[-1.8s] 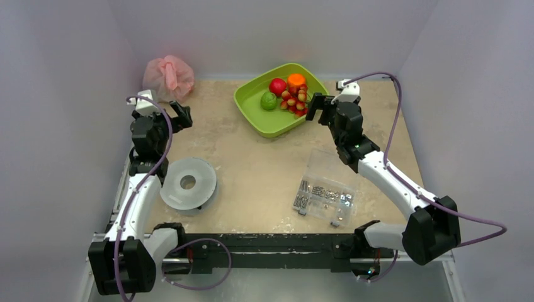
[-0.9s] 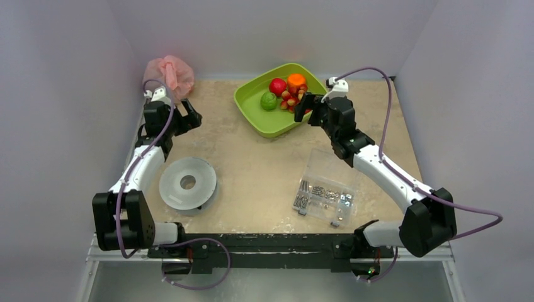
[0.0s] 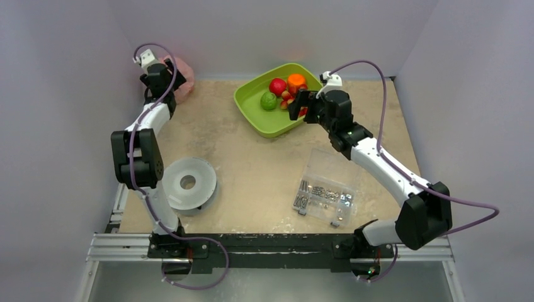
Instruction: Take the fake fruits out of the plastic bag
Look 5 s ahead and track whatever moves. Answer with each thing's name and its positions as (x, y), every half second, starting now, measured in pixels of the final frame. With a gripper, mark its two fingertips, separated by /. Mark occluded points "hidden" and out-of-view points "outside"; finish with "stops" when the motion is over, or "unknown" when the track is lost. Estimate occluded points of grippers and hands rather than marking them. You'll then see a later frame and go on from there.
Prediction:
pink plastic bag: (169, 78) (173, 81) (196, 103) (221, 127) (232, 141) (230, 145) (229, 146) (229, 146) (230, 147) stops
robot's left gripper: (163, 82)/(177, 73) (179, 80)/(179, 80) (213, 103)/(213, 103) (236, 137)/(236, 137) (229, 154)/(238, 155) (210, 117)/(227, 119) (221, 127)/(230, 129) (222, 129)/(230, 129) (225, 131)/(230, 132) (223, 131)/(223, 131) (216, 126)/(216, 126)
robot's right gripper: (288, 105)/(310, 106) (287, 110)/(309, 110) (286, 109)/(308, 108) (287, 108)/(309, 107) (274, 112)/(295, 108) (252, 130)/(269, 127) (243, 132)/(259, 132) (235, 124)/(248, 124) (240, 133)/(240, 133) (245, 134)/(245, 134) (263, 154)/(263, 154)

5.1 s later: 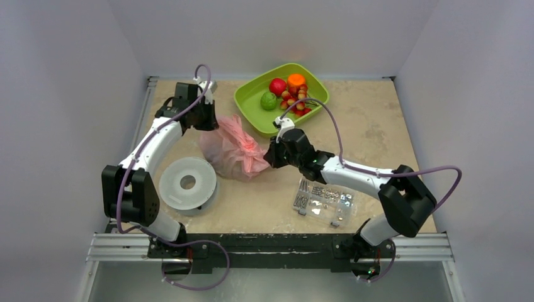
robot's left gripper: (218, 126)/(218, 126) (219, 127)/(219, 127) (221, 127)/(221, 127) (221, 128)/(221, 128) (218, 126)/(223, 127) (216, 119)/(228, 132) (235, 124)/(238, 130) (229, 122)/(229, 122) (213, 123)/(213, 123) stops
robot's right gripper: (265, 157)/(265, 157) (245, 147)/(255, 139) (248, 146)/(251, 140) (253, 136)/(253, 136) (250, 149)/(250, 149) (251, 149)/(251, 149) (251, 149)/(251, 149) (255, 145)/(255, 145) (258, 157)/(259, 157) (241, 144)/(255, 134) (252, 140)/(254, 139)

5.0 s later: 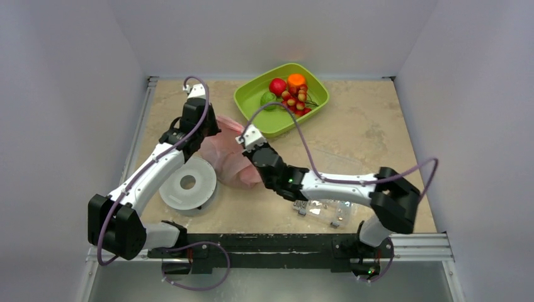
pink plastic bag: (233, 154) (234, 158) (234, 155) (236, 156) (238, 154) (227, 124) (227, 129) (228, 134) (226, 133) (227, 135) (234, 145)
robot's left gripper: (215, 123)/(215, 123) (209, 119)/(209, 119) (207, 116)/(207, 116) (211, 110)/(234, 123) (235, 104)/(237, 106) (191, 61)/(191, 61) (189, 94)/(189, 94) (168, 119)/(193, 110) (208, 160)/(222, 146) (228, 145)/(230, 142) (225, 142)/(225, 142)
robot's right gripper: (254, 140)/(256, 139) (258, 164)/(262, 162) (237, 138)/(254, 128) (240, 136)/(247, 131) (244, 132)/(244, 131) (240, 102)/(240, 102) (249, 157)/(249, 157) (245, 163)/(245, 163) (245, 163)/(245, 163) (240, 172)/(240, 170) (243, 210)/(250, 194)

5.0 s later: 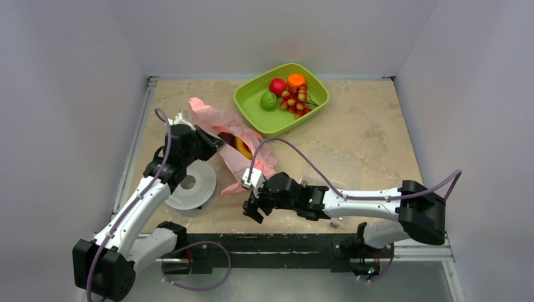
red apple: hidden hidden hidden hidden (246, 146) (249, 150) (251, 155) hidden hidden hidden hidden
dark maroon fruit: (227, 140) (225, 145) (224, 148) (220, 148) (220, 149) (220, 151) (221, 149) hidden hidden hidden hidden
robot's left gripper: (225, 142)/(225, 142) (223, 154)/(223, 154) (219, 160)/(219, 160) (209, 171)/(209, 171) (212, 172)/(212, 172) (216, 173)/(216, 173) (219, 173)/(219, 173) (220, 174)/(220, 174) (220, 166)/(220, 166) (218, 138)/(218, 138) (213, 139)/(213, 139)
robot's right gripper: (243, 212)/(251, 194) (226, 170)/(234, 160) (228, 154)/(231, 152) (246, 116)/(251, 112) (241, 154)/(249, 148) (256, 160)/(262, 155) (231, 152)/(238, 148) (235, 146)/(248, 136) (242, 146)/(246, 143) (232, 134)/(232, 134) (228, 125)/(228, 125)

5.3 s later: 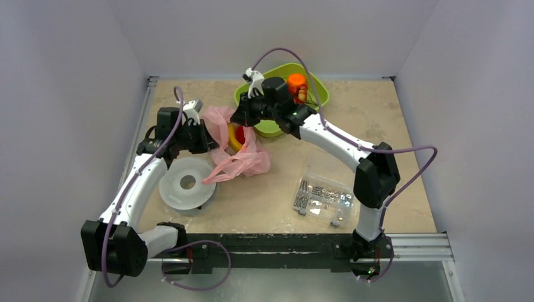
pink plastic bag: (236, 145) (235, 146) (234, 147) (232, 146) (227, 143) (225, 142) (225, 145) stops
yellow banana: (234, 139) (234, 140) (234, 140) (233, 141) (233, 141) (233, 141) (232, 146) (232, 150) (231, 145) hidden (235, 148)
robot's left gripper: (219, 145)/(219, 145) (196, 141)/(214, 145) (209, 136)/(228, 133) (223, 127)/(225, 126) (200, 106)/(200, 106) (206, 133)/(215, 126) (208, 135)/(219, 126) (205, 95)/(205, 95) (197, 103)/(208, 87) (186, 148)/(203, 138) (203, 159)/(217, 145)
robot's right gripper: (230, 120)/(230, 120) (234, 146)/(235, 145) (237, 143)/(239, 142) (239, 160)/(241, 158) (252, 192)/(252, 192) (238, 146)/(241, 144) (224, 150)/(231, 145) (249, 175)/(249, 175) (240, 172)/(240, 172) (228, 149)/(229, 149) (225, 149)/(225, 149)

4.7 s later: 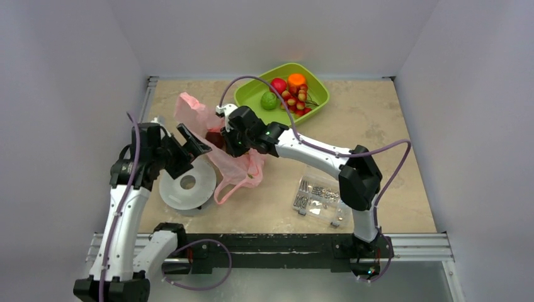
red apple: hidden hidden (244, 142) (244, 144) (243, 144) (241, 144) (238, 144) (231, 145) (239, 144) (259, 130) (277, 120)
robot's left gripper: (194, 165)/(210, 149) (208, 157)/(211, 155) (211, 175)/(211, 175) (216, 171)/(216, 171) (218, 168)/(218, 168) (219, 169)/(219, 169) (219, 169)/(219, 169) (219, 168)/(219, 168) (216, 168)/(216, 168) stops
robot's right gripper: (227, 151)/(227, 150) (221, 144)/(222, 143) (243, 133)/(246, 132) (229, 141)/(234, 139) (232, 135)/(243, 129) (228, 136)/(242, 127) (229, 136)/(241, 128) (222, 143)/(235, 137) (231, 140)/(244, 135) (270, 97)/(285, 97) (279, 110)/(292, 112)

